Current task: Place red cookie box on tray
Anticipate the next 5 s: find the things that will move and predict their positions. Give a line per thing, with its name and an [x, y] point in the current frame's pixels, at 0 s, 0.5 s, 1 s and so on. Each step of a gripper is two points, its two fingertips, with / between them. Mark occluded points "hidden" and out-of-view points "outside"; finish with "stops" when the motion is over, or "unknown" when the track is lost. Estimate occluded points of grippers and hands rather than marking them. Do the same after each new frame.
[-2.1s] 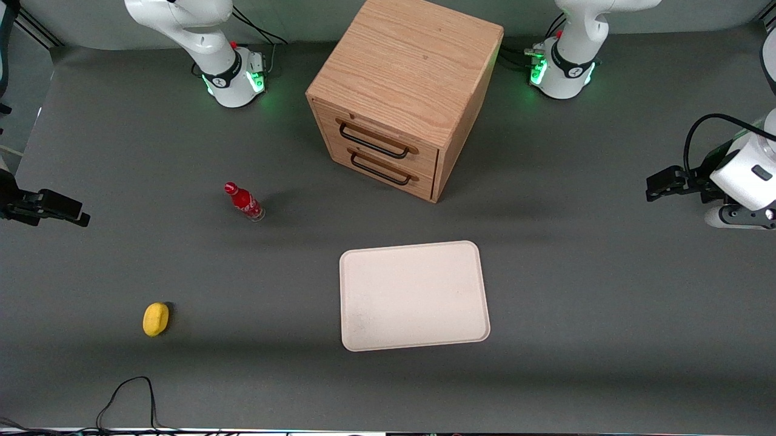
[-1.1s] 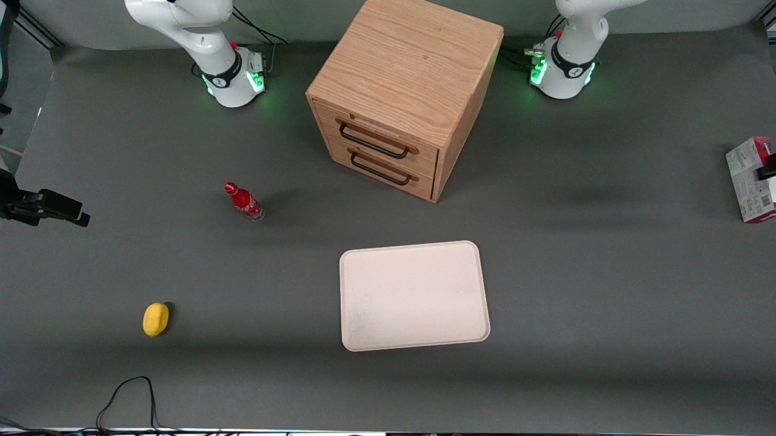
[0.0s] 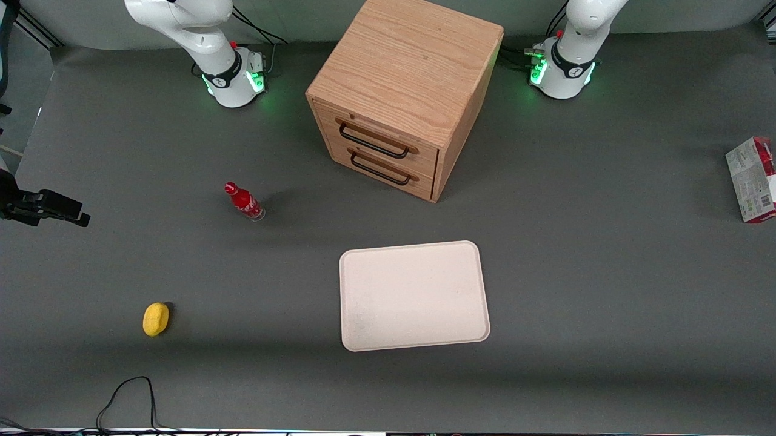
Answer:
red and white cookie box: [754, 180] [754, 180] [754, 180] [754, 180] [754, 180] hidden hidden hidden [717, 207] [569, 226] [496, 218]
gripper: outside outside [763, 167]/outside [747, 178]/outside [760, 180]/[771, 179] [773, 178]/[774, 178] outside outside [747, 221]/[748, 221] [568, 235]/[569, 235] [479, 203]/[480, 203]

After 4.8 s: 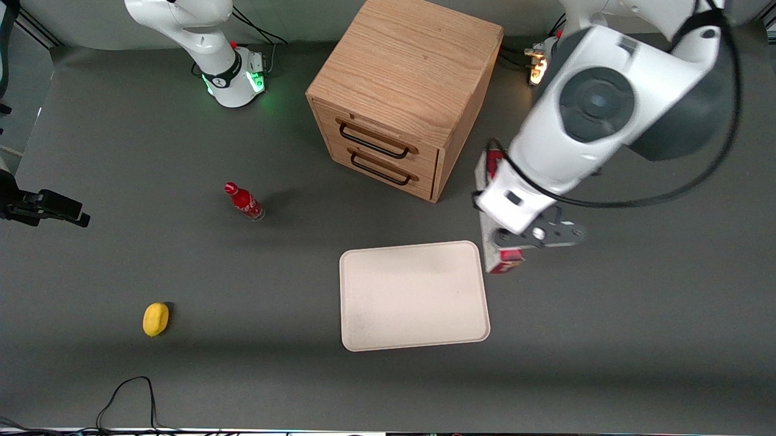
red and white cookie box: [500, 211] [489, 231] [476, 268] [473, 286] stops
gripper: [498, 212]/[499, 212] [488, 227]/[489, 227] [476, 274]/[477, 273] [472, 287]/[473, 287] [467, 292]/[478, 290] [464, 283]/[501, 278] [504, 213]/[554, 206] [622, 193]/[675, 189] [635, 211]/[684, 208] [652, 218]/[701, 214] [649, 206]/[698, 203]

